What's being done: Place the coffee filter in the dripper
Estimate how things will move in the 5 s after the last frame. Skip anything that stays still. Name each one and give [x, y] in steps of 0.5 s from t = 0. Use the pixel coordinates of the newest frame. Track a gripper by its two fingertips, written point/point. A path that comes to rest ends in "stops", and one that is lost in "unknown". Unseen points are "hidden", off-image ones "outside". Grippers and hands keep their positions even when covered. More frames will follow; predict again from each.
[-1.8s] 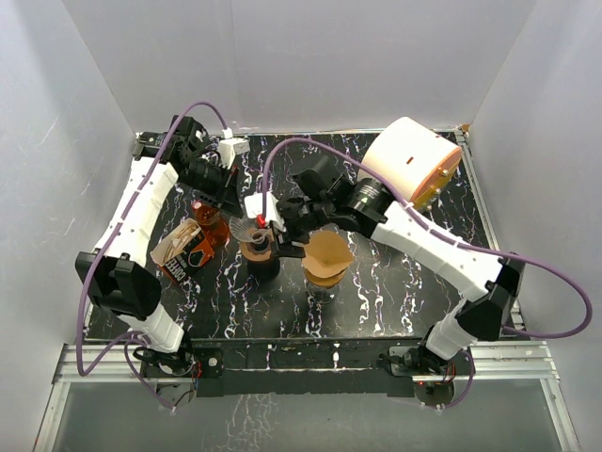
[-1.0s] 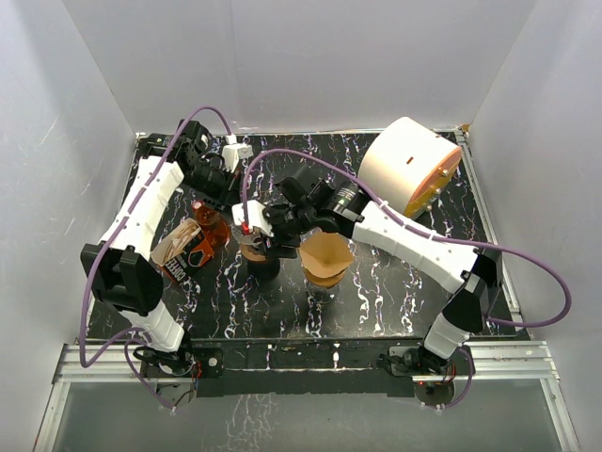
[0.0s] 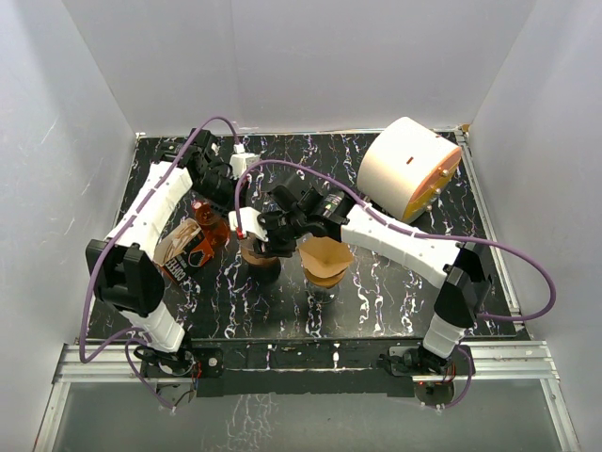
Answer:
robot's left gripper: [249, 227]/[250, 227] [250, 228]/[250, 228] [249, 229]/[250, 230] [250, 229]/[250, 230] [250, 229]/[251, 230] [252, 230]/[253, 230] [253, 229]/[254, 230] [252, 230]/[253, 231] [244, 214]/[254, 222] [225, 200]/[241, 211] [184, 221]/[195, 226]
robot's right gripper: [264, 257]/[262, 245] [263, 257]/[262, 249] [262, 258]/[261, 251] [261, 258]/[261, 251] [262, 258]/[261, 252] [262, 259]/[261, 253] [261, 259]/[260, 253] [261, 260]/[260, 251] [265, 265]/[263, 242] [263, 262]/[259, 233] [288, 232]/[289, 204]

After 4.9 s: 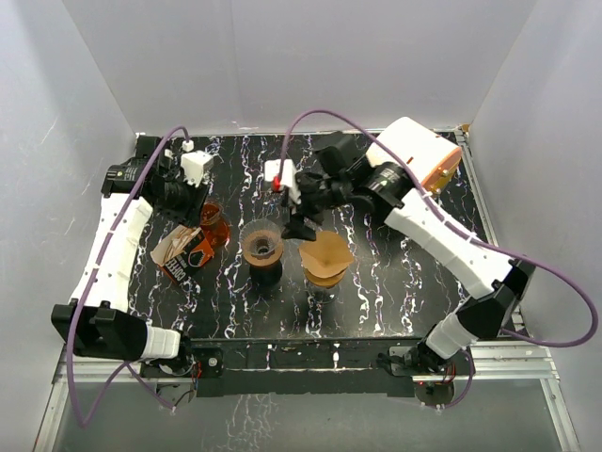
white paper coffee filter: [179, 241] [179, 241] [179, 241] [179, 241] [179, 241] [179, 239] [179, 238] [179, 237] [179, 237] [195, 223] [218, 205]
robot's left gripper: [187, 217]/[200, 223] [178, 228]/[186, 231] [183, 230]/[189, 232] [185, 231]/[189, 233] [187, 232]/[188, 233] [185, 225]/[186, 225] [181, 218]/[183, 218] [167, 214]/[181, 223] [175, 224]/[180, 227] [174, 216]/[175, 216] [170, 199]/[171, 200]
robot's right gripper: [280, 236]/[281, 207] [314, 221]/[319, 193] [321, 219]/[327, 191] stops

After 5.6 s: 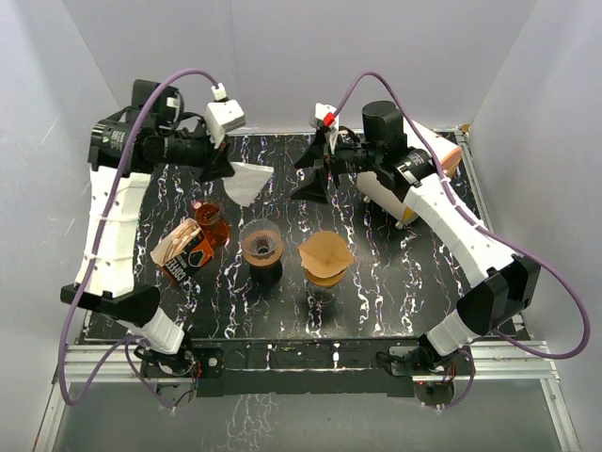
white paper coffee filter: [246, 182] [272, 188] [280, 194] [286, 200] [295, 210] [299, 220] [300, 226] stops
robot's left gripper: [235, 171]/[236, 172] [266, 179]/[267, 180] [275, 185]/[275, 187] [276, 187]/[277, 189] [266, 176]/[274, 210] [278, 185]/[281, 220] [280, 186]/[283, 217] [281, 188]/[284, 219] [282, 189]/[285, 218] [278, 184]/[282, 216] [280, 181]/[285, 213]
robot's right gripper: [289, 194]/[294, 165] [285, 198]/[286, 180] [284, 198]/[284, 187] [288, 202]/[288, 200] [302, 213]/[302, 211] [305, 224]/[305, 222] [306, 228]/[306, 226] stops

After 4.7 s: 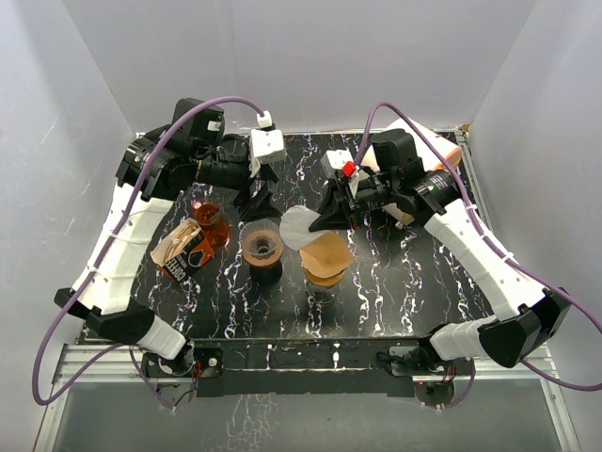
robot's left gripper: [279, 181]/[284, 213] [281, 183]/[285, 214] [284, 188]/[287, 219] [272, 195]/[276, 227] [279, 187]/[282, 218] [284, 189]/[286, 215] [284, 188]/[287, 217] [285, 191]/[287, 216] [287, 197]/[288, 223] stops

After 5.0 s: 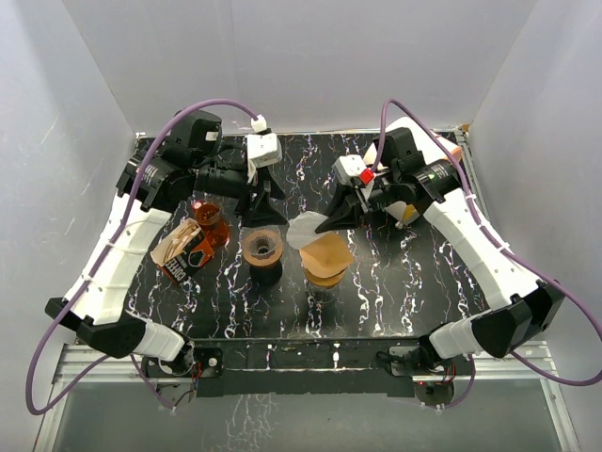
white paper coffee filter: [308, 230] [308, 233] [308, 232] [308, 232] [307, 231] [305, 229] [301, 221] [297, 208] [296, 204] [294, 202] [284, 179]
robot's left gripper: [286, 198]/[289, 220] [291, 198]/[293, 219] [292, 202]/[292, 224] [294, 203]/[294, 224] [296, 207]/[295, 228] [297, 210]/[296, 230] [298, 208]/[298, 224] [298, 202]/[299, 211] [292, 197]/[293, 199] [295, 202]/[295, 204] [286, 185]/[286, 186]
robot's right gripper: [314, 230]/[313, 228] [314, 232]/[313, 230] [314, 233]/[313, 231] [314, 232]/[313, 230] [312, 230]/[312, 228] [311, 228]/[310, 226] [308, 220]/[307, 218] [304, 207]/[304, 205] [303, 205]/[302, 204] [301, 201]/[301, 200] [298, 189]/[304, 168]

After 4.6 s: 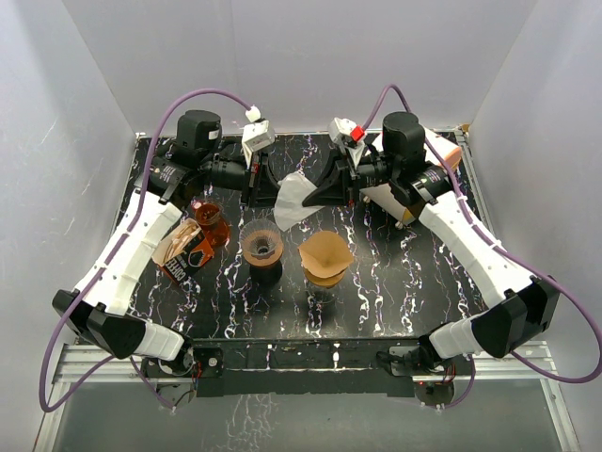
white paper coffee filter: [293, 202] [282, 173] [277, 156] [278, 151] [279, 156] [281, 158] [284, 162] stops
robot's left gripper: [295, 202]/[295, 203] [282, 177]/[282, 177] [276, 157]/[277, 157] [279, 154]/[280, 154] [282, 157]/[283, 156] [283, 159]/[284, 159] [284, 162]/[285, 162] [285, 161]/[286, 161] [285, 160]/[287, 160] [279, 163]/[286, 163] [279, 160]/[285, 161]
robot's right gripper: [301, 201]/[301, 200] [298, 180]/[307, 157] [287, 174]/[303, 151] [270, 181]/[287, 159] [275, 173]/[293, 154] [281, 169]/[298, 151] [286, 165]/[302, 150] [291, 160]/[298, 154] [295, 165]/[296, 164] stops

